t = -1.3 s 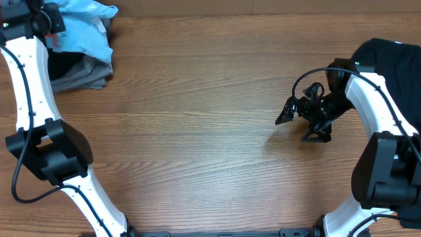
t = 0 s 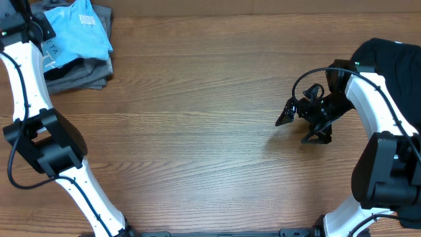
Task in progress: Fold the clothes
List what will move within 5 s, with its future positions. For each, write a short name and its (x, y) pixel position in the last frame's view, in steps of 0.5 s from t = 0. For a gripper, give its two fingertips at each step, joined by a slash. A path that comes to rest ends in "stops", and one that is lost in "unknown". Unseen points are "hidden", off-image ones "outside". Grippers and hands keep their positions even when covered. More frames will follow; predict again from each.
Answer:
robot's left gripper: (36, 33)/(36, 33) (26, 45)/(43, 37) (1, 9)/outside (89, 54)/(135, 54) (135, 121)/(176, 132) (133, 161)/(169, 169) (135, 163)/(171, 170) (133, 170)/(169, 176) stops
robot's right gripper: (277, 126)/(301, 141) (278, 125)/(301, 140) (285, 114)/(310, 126) (304, 151)/(335, 155) (306, 176)/(338, 179) (310, 174)/(343, 180) (310, 174)/(343, 180) (311, 174)/(344, 180) (308, 138)/(339, 137) (290, 139)/(321, 130) (301, 133)/(334, 130)

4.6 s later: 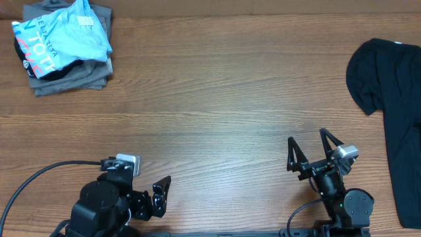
robot's left gripper: (133, 171)/(169, 177) (133, 171)/(169, 177) (133, 171)/(169, 177) (133, 171)/(169, 177) (133, 170)/(168, 176) (134, 134)/(167, 139) (109, 134)/(143, 133) (113, 140)/(147, 139) stops
robot's right gripper: (290, 138)/(321, 130) (303, 132)/(336, 130) (301, 134)/(334, 133) stops

